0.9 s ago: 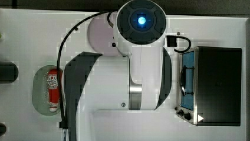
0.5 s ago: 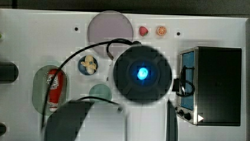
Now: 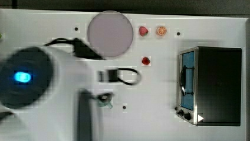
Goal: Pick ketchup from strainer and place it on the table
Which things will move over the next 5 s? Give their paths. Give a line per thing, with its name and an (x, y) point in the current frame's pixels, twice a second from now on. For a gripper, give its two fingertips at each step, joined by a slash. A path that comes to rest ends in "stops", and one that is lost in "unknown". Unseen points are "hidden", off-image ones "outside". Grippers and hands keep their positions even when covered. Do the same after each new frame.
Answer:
red ketchup bottle: hidden (55, 89) (55, 89) (55, 89) (55, 89) (54, 89) (54, 89) (53, 89) (42, 80) (65, 54) hidden
gripper: (106, 90)/(84, 72) (71, 94)/(49, 85) (45, 99)/(22, 94) (48, 99)/(27, 100) (58, 94)/(39, 94) (62, 92)/(44, 91) (60, 92)/(49, 91) (60, 94)/(48, 92) (42, 88)/(28, 84) (62, 67)/(47, 63) (135, 50)/(121, 45)

